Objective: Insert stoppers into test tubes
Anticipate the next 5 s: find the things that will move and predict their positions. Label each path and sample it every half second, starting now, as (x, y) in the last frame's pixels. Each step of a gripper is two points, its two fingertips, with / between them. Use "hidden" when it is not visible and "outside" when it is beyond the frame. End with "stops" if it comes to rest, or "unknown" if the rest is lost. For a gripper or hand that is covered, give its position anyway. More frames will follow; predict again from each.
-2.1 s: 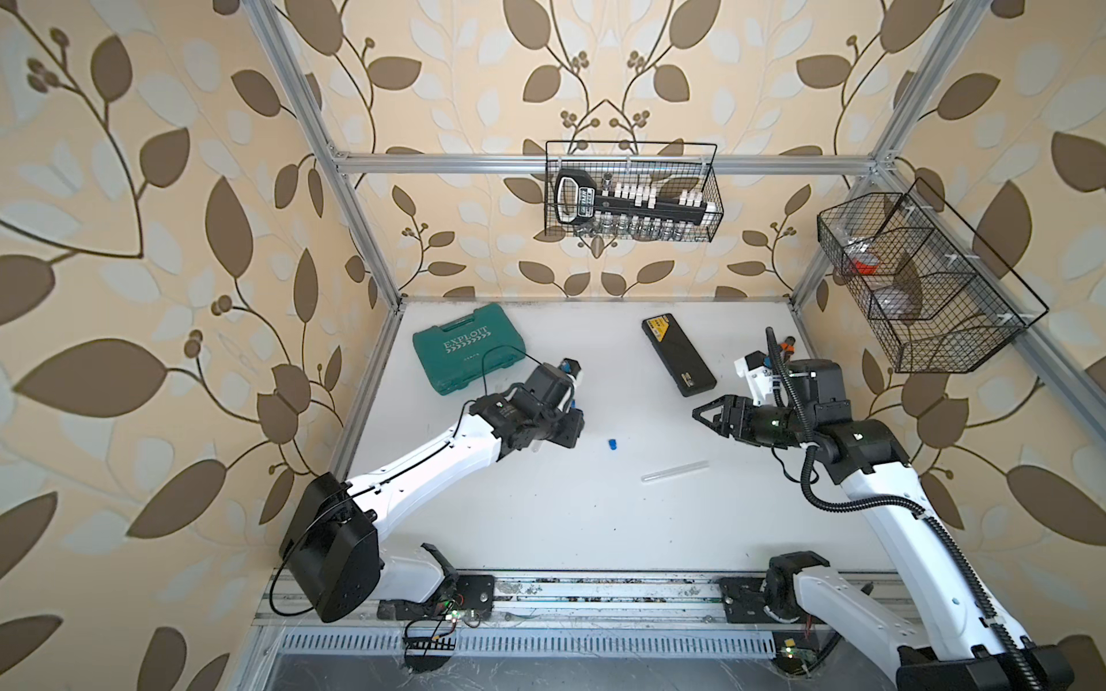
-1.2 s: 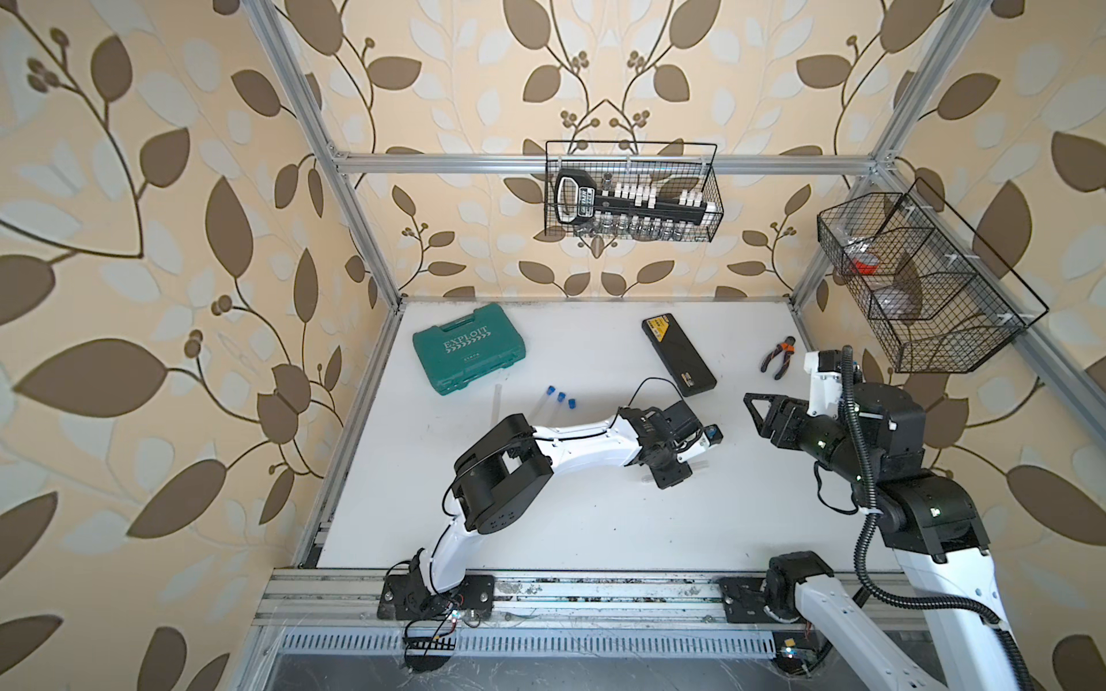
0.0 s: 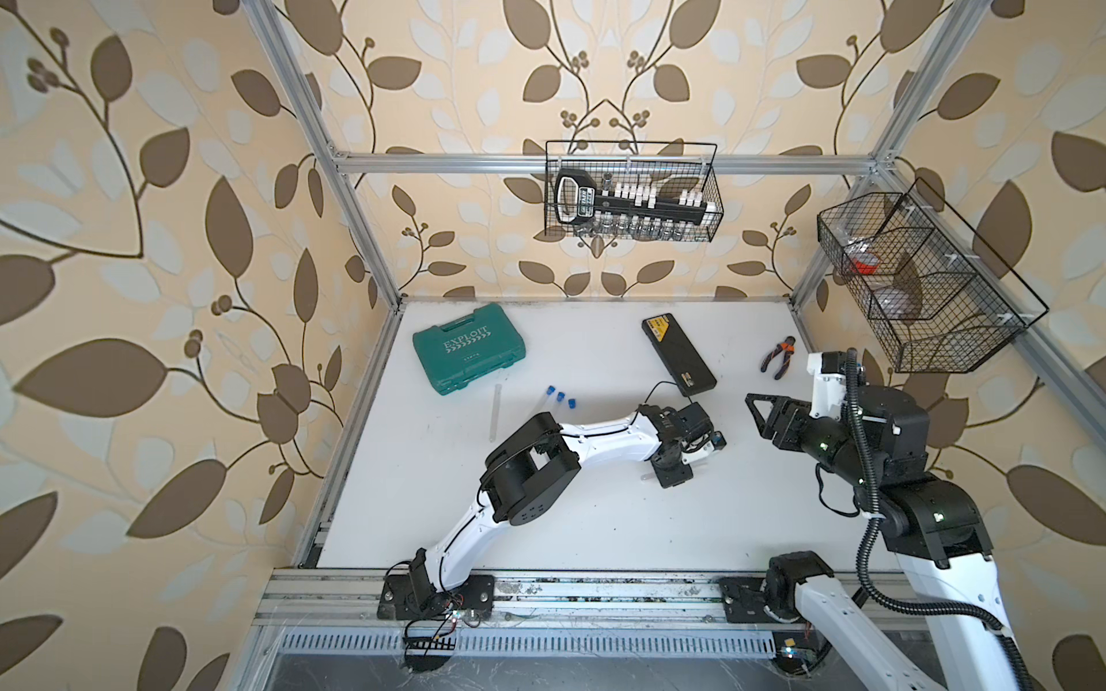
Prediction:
clear test tube: (676, 472) (676, 470) (662, 470) (633, 477) stops
robot's left gripper: (673, 469)/(675, 474) (672, 469)/(674, 472) (657, 465)/(659, 469) (636, 463)/(637, 467) (638, 460)/(640, 464) (639, 462)/(640, 466) (640, 461)/(641, 465) (639, 460)/(641, 466) (633, 452)/(640, 474) (635, 459)/(638, 468) (636, 462)/(637, 467)
robot's right gripper: (747, 397)/(775, 402) (749, 397)/(778, 402) (732, 399)/(760, 407) (683, 424)/(701, 432) (664, 453)/(680, 458) (659, 453)/(669, 457) stops

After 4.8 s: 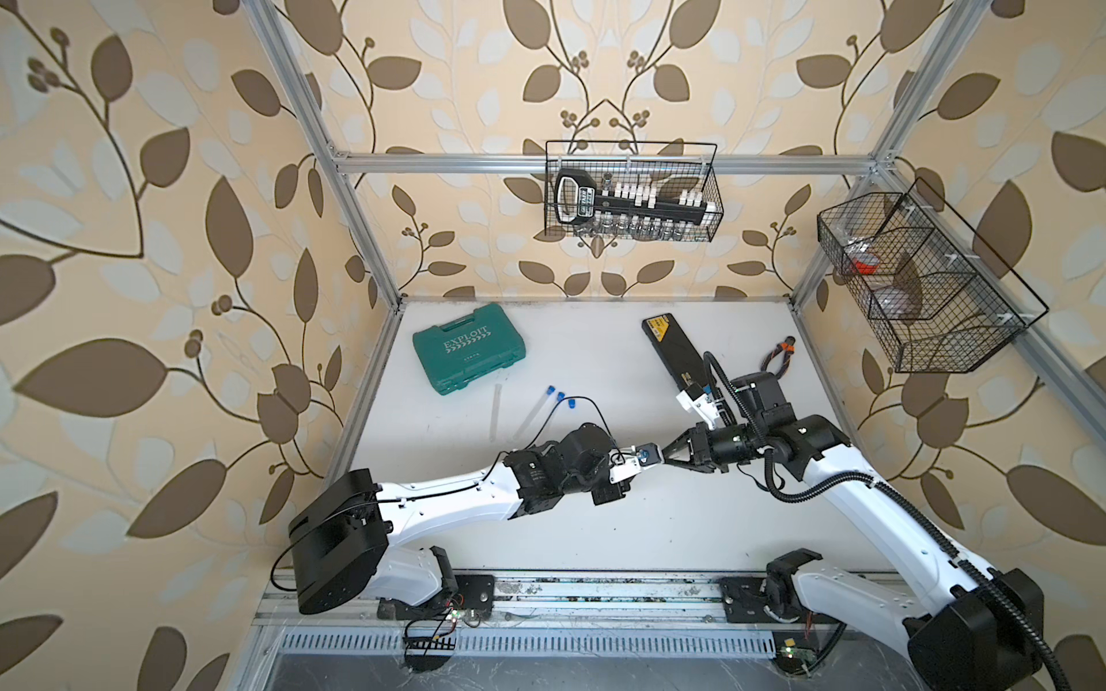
clear test tube: (631, 477) (631, 475) (584, 412) (539, 384) (518, 377) (512, 375) (511, 375) stops
small blue stopper: hidden hidden (612, 444) hidden hidden hidden hidden hidden hidden (658, 437) (670, 444)
robot's left gripper: (635, 462)/(637, 467) (634, 461)/(635, 466) (578, 404)/(581, 406) (539, 394)/(543, 395) (516, 385)/(520, 385) (513, 384)/(518, 384) (513, 384)/(517, 384) (510, 383)/(514, 383) stops
robot's right gripper: (658, 458)/(660, 459) (655, 453)/(665, 458) (660, 429)/(671, 430) (621, 449)/(639, 446) (604, 440)/(621, 437) (603, 442)/(618, 439) (606, 443)/(615, 442) (609, 442)/(613, 441) (630, 426)/(634, 427) (659, 430)/(661, 433) (676, 442)/(678, 445)

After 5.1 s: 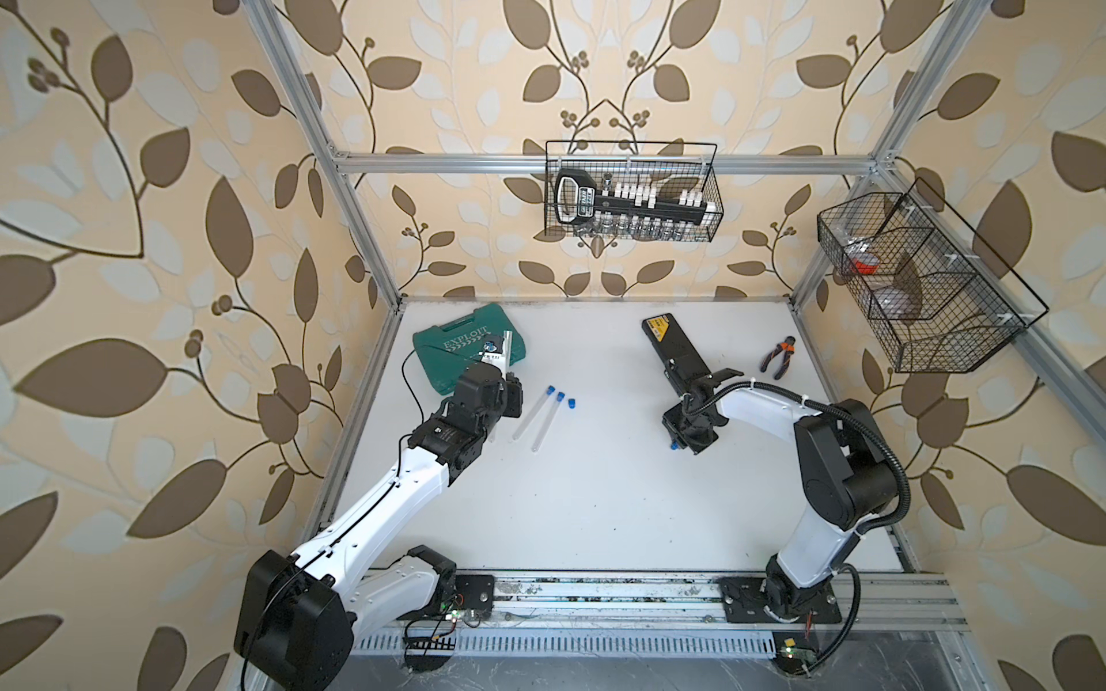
robot's right gripper: (677, 443)/(679, 445) (671, 441)/(680, 451) (673, 432)/(684, 447) (682, 390)/(698, 397) (668, 419)/(675, 397) (675, 453)/(672, 431) (675, 454)/(672, 438) (673, 453)/(671, 441) (672, 449)/(672, 443) (669, 449)/(668, 445) (653, 456)/(653, 451)

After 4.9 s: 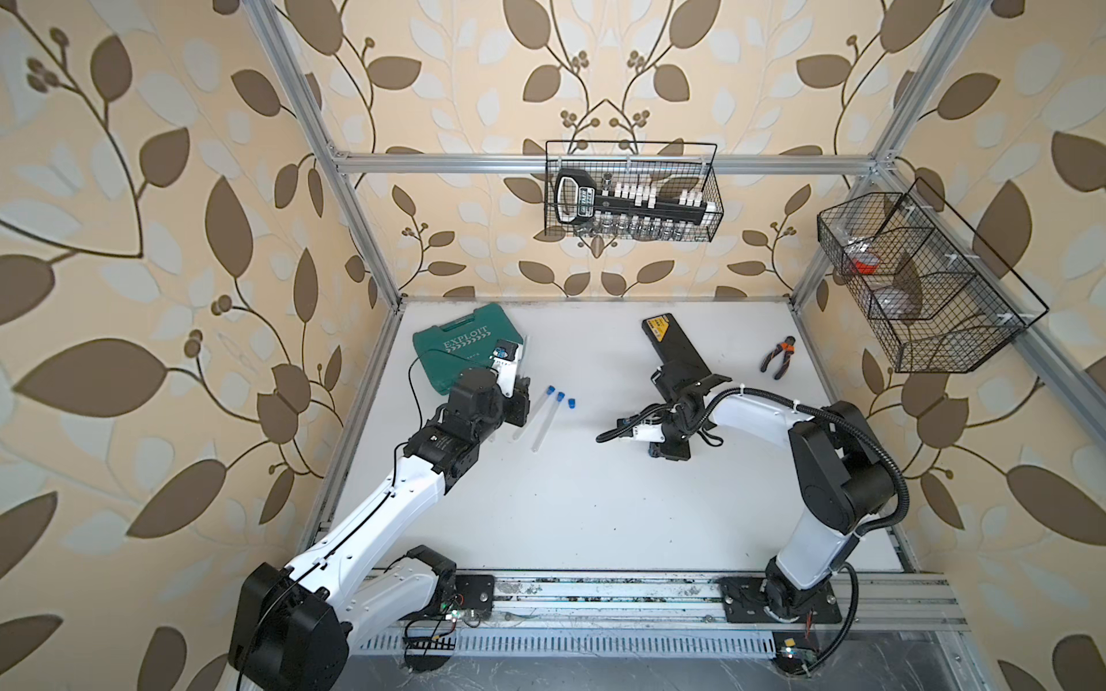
clear test tube: (515, 375) (516, 375) (516, 375) (517, 375) (519, 375) (520, 375) (521, 376) (526, 381) (535, 392) (544, 403) (563, 444)
robot's left gripper: (522, 379)/(526, 380) (522, 380)/(526, 381) (522, 380)/(526, 381) (522, 380)/(526, 381) (522, 380)/(526, 381) (524, 383)/(528, 384) (527, 385)/(531, 386) (528, 383)/(532, 384) (529, 383)/(533, 385) (543, 392)/(547, 395) (564, 455)/(565, 460)
robot's right gripper: (653, 455)/(653, 451) (653, 461)/(652, 451) (654, 459)/(653, 451) (657, 464)/(655, 441) (652, 461)/(651, 445) (651, 479)/(650, 466) (653, 480)/(652, 469) (658, 482)/(657, 463) (663, 476)/(662, 465) (661, 465)/(661, 459) (653, 460)/(653, 454)

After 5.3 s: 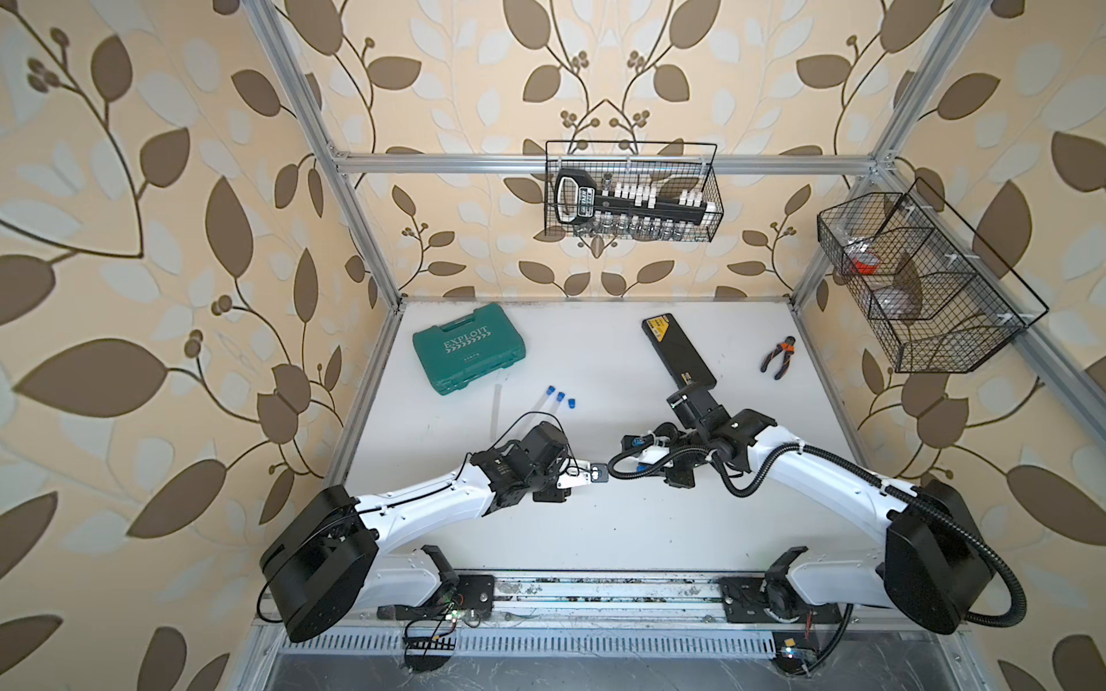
clear test tube: (577, 480) (582, 481) (588, 482) (588, 484) (589, 485) (590, 484) (591, 485) (589, 482) (599, 499) (600, 499) (593, 480)
small blue stopper: (641, 466) hidden hidden hidden hidden hidden hidden hidden (672, 553) (694, 546) (700, 544)
robot's right gripper: (642, 474)/(641, 467) (631, 478)/(630, 471) (632, 477)/(631, 470) (630, 477)/(630, 470) (629, 476)/(629, 468) (627, 474)/(626, 468) (625, 477)/(625, 471) (619, 485)/(618, 480) (599, 473)/(597, 458) (614, 425)/(618, 411) (663, 427)/(680, 421)

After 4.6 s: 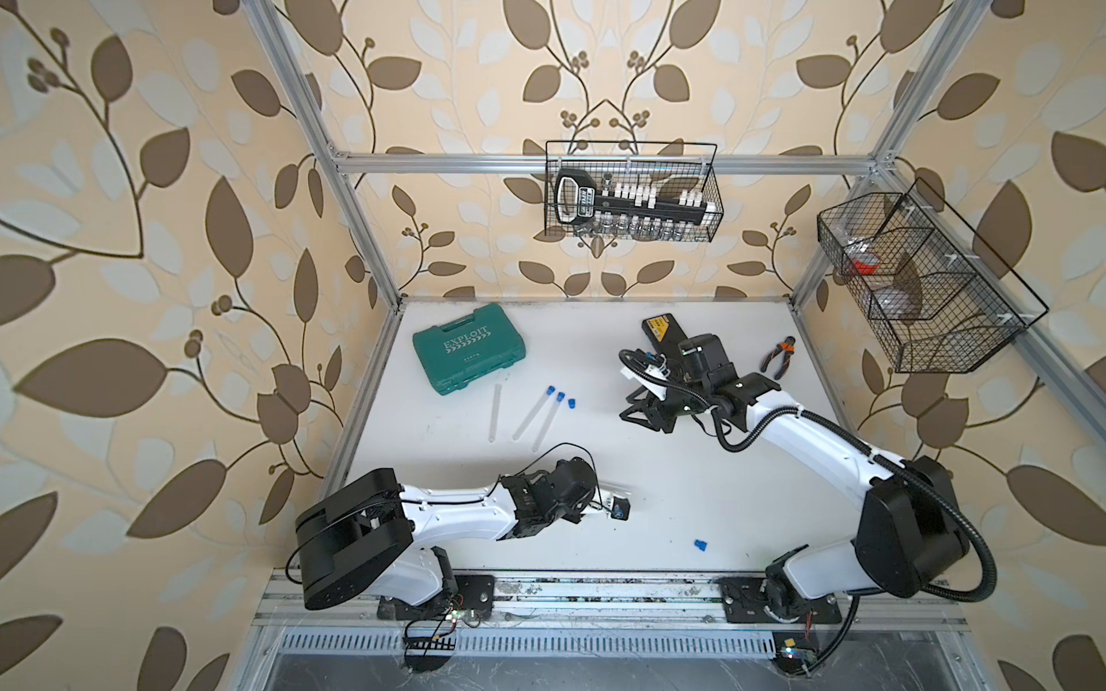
clear test tube: (600, 498) (591, 475) (588, 467) (587, 465) (584, 464) stops
robot's left gripper: (587, 475)/(587, 479) (585, 453)/(585, 458) (583, 448)/(584, 453) (578, 452)/(579, 456) (578, 450)/(579, 455) (570, 446)/(571, 451) stops
robot's right gripper: (621, 416)/(627, 402) (672, 437)/(689, 431) (697, 489)/(705, 471) (713, 534)/(715, 515) (712, 546)/(712, 526) (704, 547)/(704, 529) (705, 552)/(703, 535) (704, 552)/(702, 537) (704, 549)/(703, 538) (699, 542)/(698, 534) (671, 528)/(671, 516)

